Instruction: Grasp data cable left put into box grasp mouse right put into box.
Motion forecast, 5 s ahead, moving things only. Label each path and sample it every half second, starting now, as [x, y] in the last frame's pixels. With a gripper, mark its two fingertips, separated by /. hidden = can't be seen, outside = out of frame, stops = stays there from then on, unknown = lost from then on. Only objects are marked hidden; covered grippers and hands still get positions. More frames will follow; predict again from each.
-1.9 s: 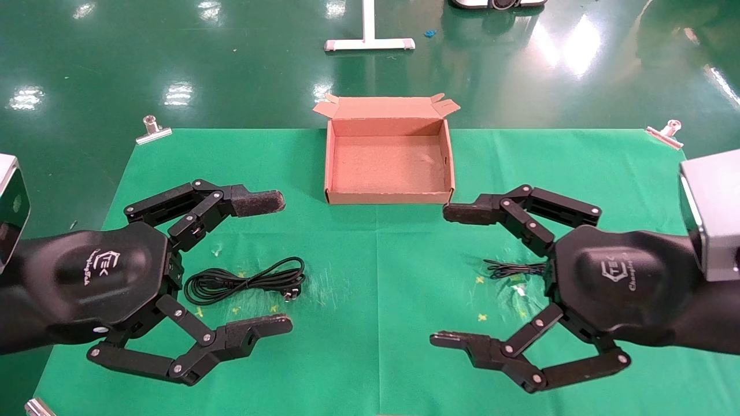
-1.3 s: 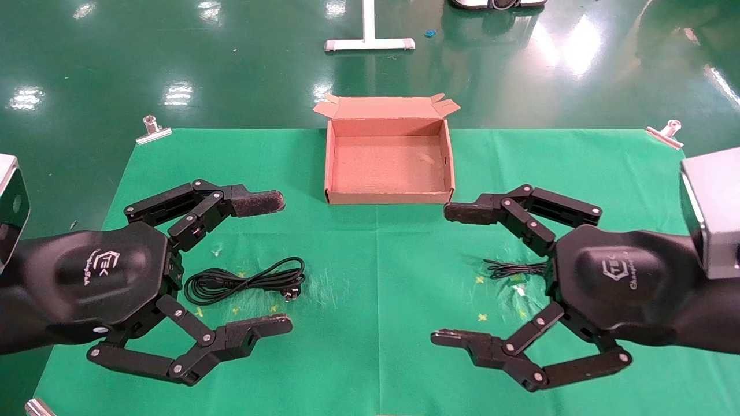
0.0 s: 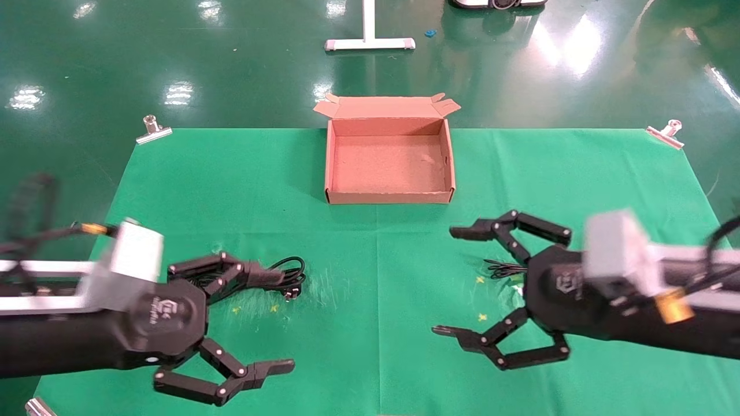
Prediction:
black coiled power cable: [246, 282] [246, 282] [246, 282] [246, 282] [246, 282] [246, 282] [246, 282] [246, 282] [246, 278] [245, 271] [256, 256]
black wired mouse: [550, 270] [550, 270] [550, 270] [550, 270] [550, 270] [550, 270] [550, 270] [550, 270] [551, 268] [552, 263] [556, 253]
robot's left gripper: [284, 362]/[280, 292] [254, 315]/[253, 265] [243, 299]/[242, 253] [245, 292]/[241, 247] [244, 292]/[240, 247] [244, 292]/[240, 247] [244, 292]/[240, 247] [244, 292]/[240, 248] [245, 289]/[241, 250] [247, 281]/[245, 259] [247, 274]/[246, 266]
robot's right gripper: [452, 321]/[464, 247] [468, 304]/[483, 239] [484, 301]/[500, 236] [494, 301]/[510, 238] [507, 285]/[522, 237] [497, 271]/[513, 229] [505, 270]/[523, 229] [511, 268]/[530, 229] [510, 266]/[528, 230] [510, 260]/[522, 236] [512, 253]/[516, 244]

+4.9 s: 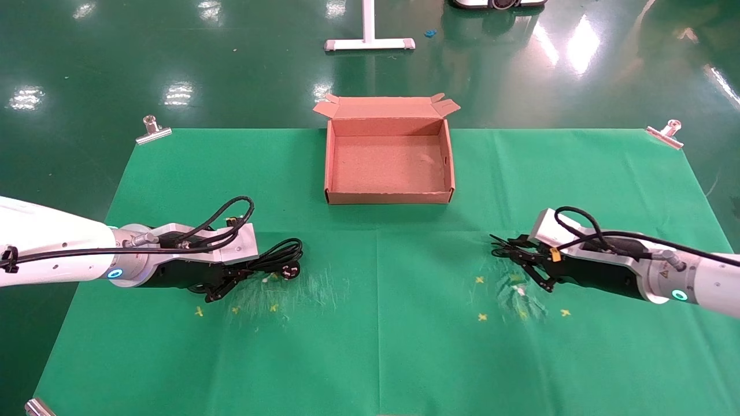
black coiled power cable: [245, 266] [300, 218] [354, 170] [395, 143] [377, 158] [375, 168] stops
black wired mouse: [553, 259] [570, 230] [586, 202] [605, 191] [599, 174] [564, 134] [464, 118] [438, 136] [412, 155] [386, 173] [382, 173]
robot's left gripper: [247, 275]/[246, 265] [254, 247]/[253, 241] [323, 169]/[322, 163] [377, 154]/[377, 148] [371, 158]/[371, 152] [326, 116]/[325, 102] [243, 94]/[237, 61] [242, 101]/[233, 55] stops
robot's right gripper: [512, 254]/[517, 243] [520, 229]/[521, 226] [559, 144]/[561, 142] [597, 106]/[599, 103] [601, 89]/[603, 87] [586, 48]/[588, 45] [473, 26]/[475, 24] [384, 91]/[386, 89] [401, 111]/[402, 109] [403, 113]/[406, 109] [401, 131]/[413, 116]

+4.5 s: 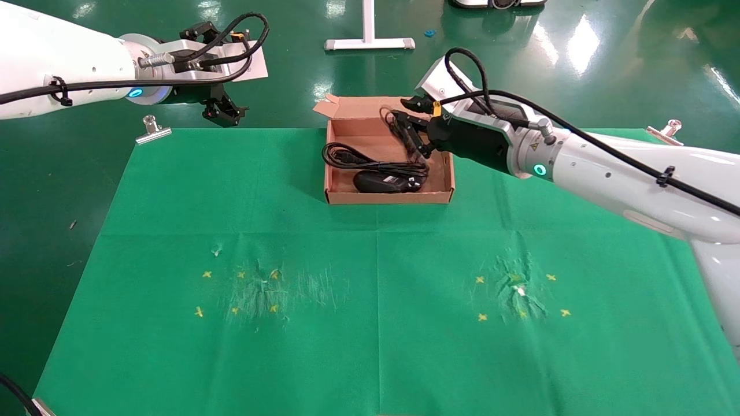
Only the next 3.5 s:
robot's left gripper: [240, 104]/[230, 54] [240, 104]/[231, 55] [241, 107]/[232, 57] [271, 170]/[258, 126] [310, 231]/[294, 189] [329, 265]/[313, 215] [308, 299]/[297, 223] [273, 332]/[270, 230]
robot's right gripper: [403, 113]/[406, 109] [401, 131]/[413, 116] [402, 171]/[424, 140] [408, 211]/[434, 163] [426, 263]/[445, 195] [452, 321]/[459, 228] stops

